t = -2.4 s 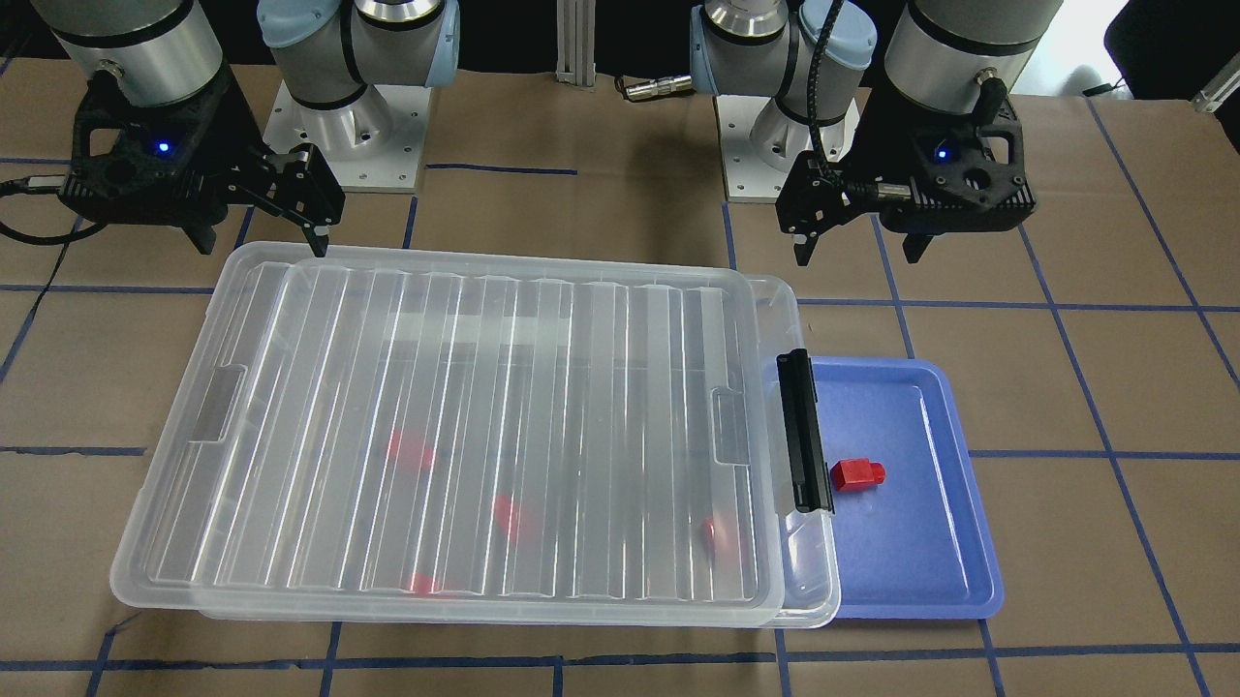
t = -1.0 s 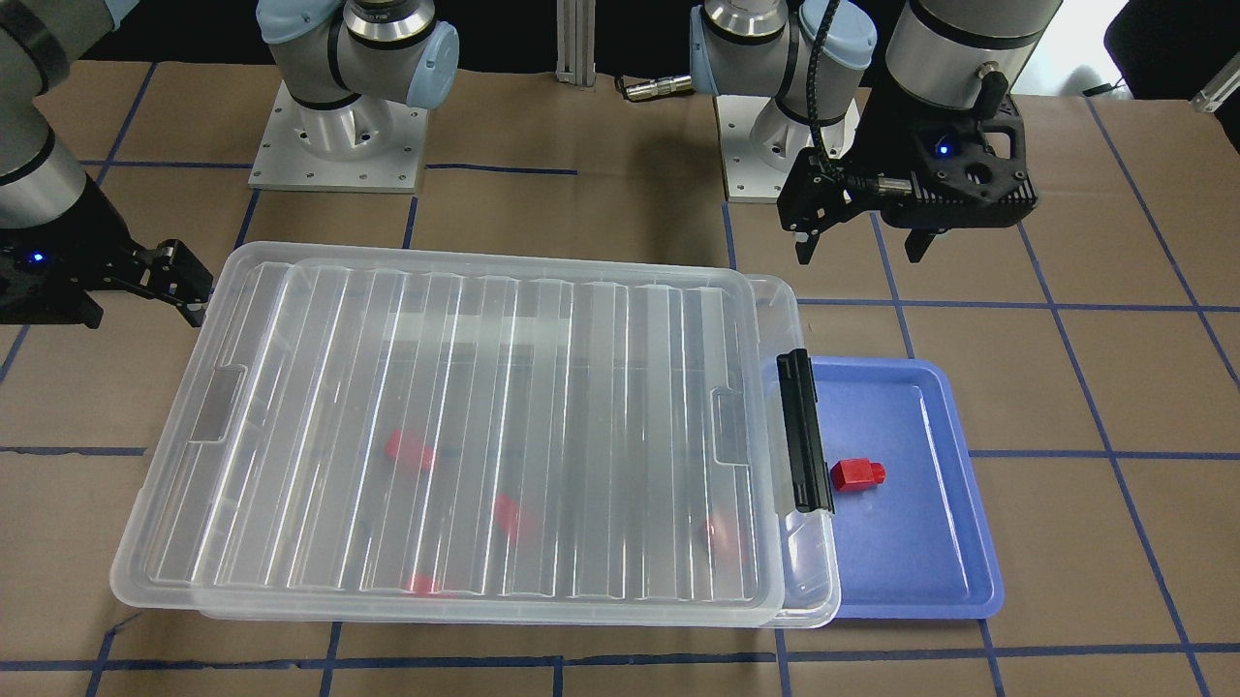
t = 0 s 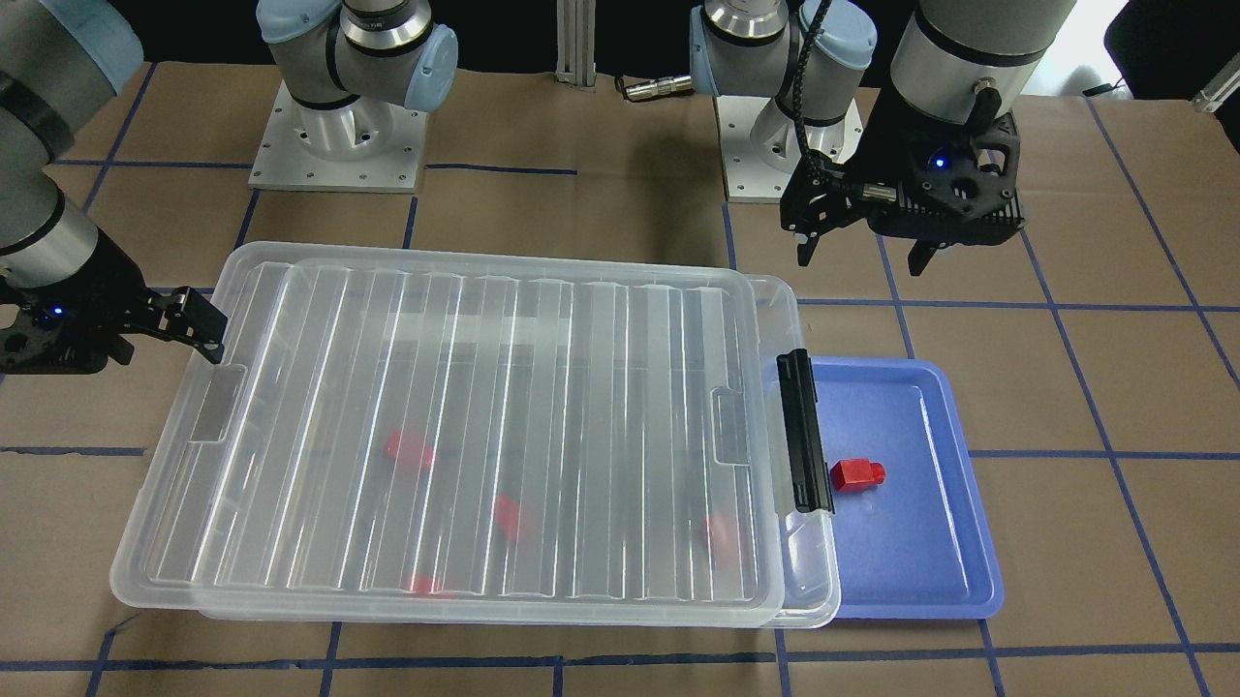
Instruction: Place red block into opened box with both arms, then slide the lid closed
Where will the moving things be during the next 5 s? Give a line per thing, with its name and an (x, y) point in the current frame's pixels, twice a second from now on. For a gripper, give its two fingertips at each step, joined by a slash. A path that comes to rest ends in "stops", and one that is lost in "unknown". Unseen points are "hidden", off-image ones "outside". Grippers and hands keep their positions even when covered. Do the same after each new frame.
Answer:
clear ribbed plastic lid: (473, 430) (446, 430) (375, 426) (304, 422) (273, 420) (268, 419) stops
red block: (856, 474) (856, 474) (856, 474) (856, 474) (856, 474) (856, 474) (860, 473) (875, 469) (811, 446) (741, 422) (684, 406)
robot's left gripper: (906, 268)/(805, 258) (901, 281)/(804, 251) (940, 312)/(857, 256) (961, 375)/(915, 302) (911, 444)/(886, 376) (883, 503)/(861, 437) (868, 511)/(849, 453) (878, 488)/(869, 462) (896, 414)/(884, 386) (762, 376)/(752, 349) (681, 429)/(676, 404)
robot's right gripper: (215, 355)/(131, 356) (188, 369)/(97, 375) (119, 363)/(18, 368) (37, 346)/outside outside (12, 292)/outside (203, 248)/(91, 232) (317, 243)/(210, 227) (317, 248)/(209, 237) (301, 249)/(193, 239) (301, 249)/(193, 239)

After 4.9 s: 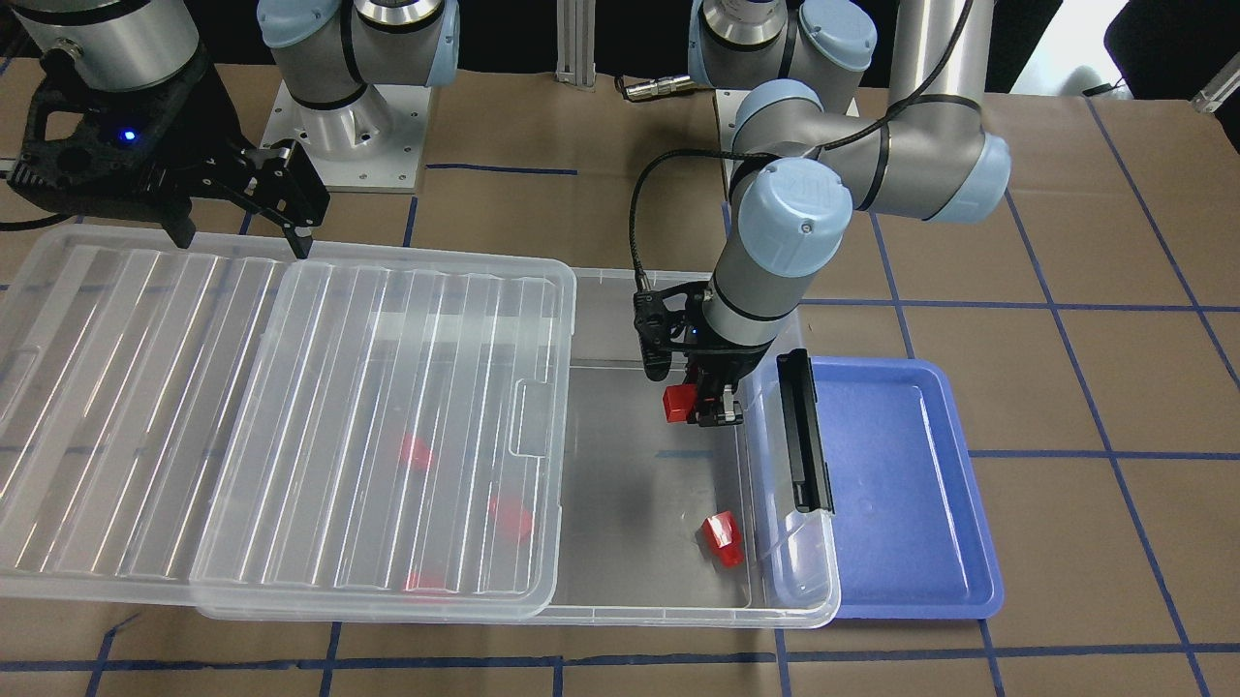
clear ribbed plastic lid: (263, 418) (263, 418) (263, 418) (263, 418) (263, 418) (263, 418) (263, 418) (301, 422) (342, 426) (388, 427) (430, 428)
red block: (686, 403) (675, 417) (664, 431) (657, 441) stops
robot's left gripper: (695, 416)/(689, 390) (662, 449)/(658, 425) (665, 455)/(659, 420) (698, 411)/(681, 341) (768, 335)/(729, 266) (877, 287)/(792, 246) (902, 250)/(805, 233) (893, 234)/(798, 221) stops
robot's right gripper: (301, 249)/(193, 239) (302, 250)/(194, 239) (299, 250)/(191, 240) (256, 254)/(145, 241) outside outside outside (9, 347)/outside (54, 358)/outside (103, 369)/(18, 363) (159, 359)/(79, 353)

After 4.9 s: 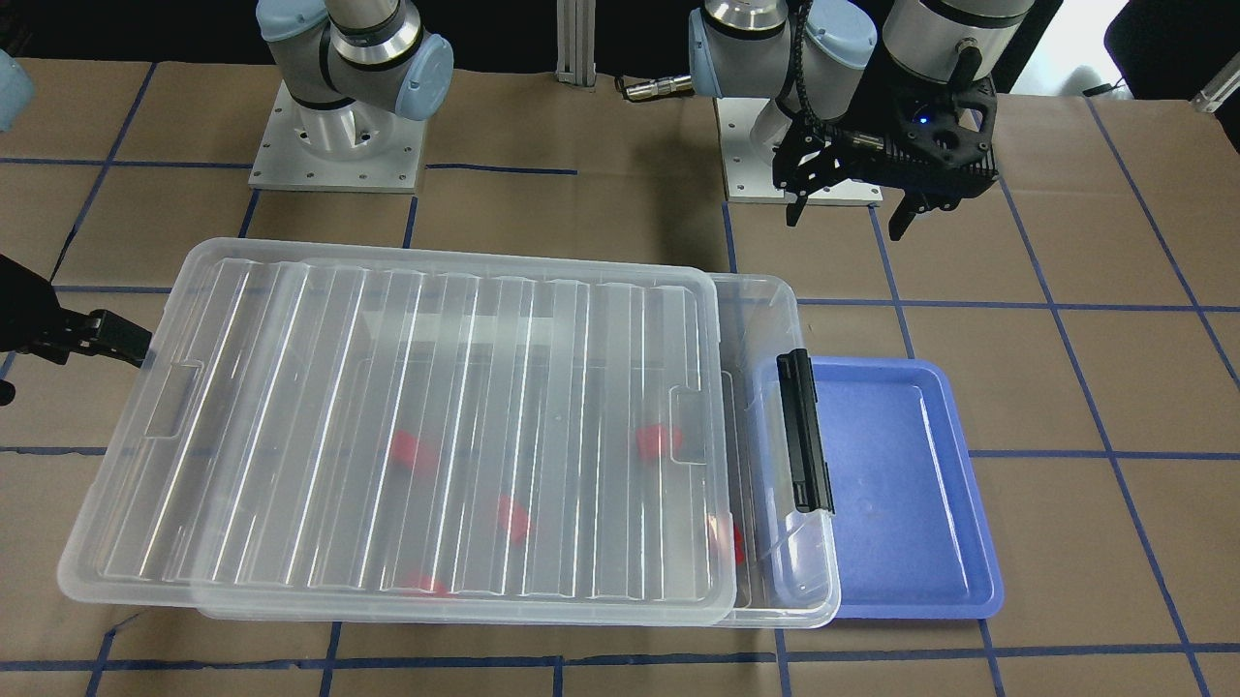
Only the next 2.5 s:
clear ribbed plastic lid: (424, 428) (452, 428) (479, 428) (498, 428) stops
robot's right gripper: (147, 362)/(67, 356) (202, 361)/(122, 355) (182, 357)/(92, 350) (198, 298)/(95, 285) (320, 255)/(219, 242) (326, 247)/(223, 240)

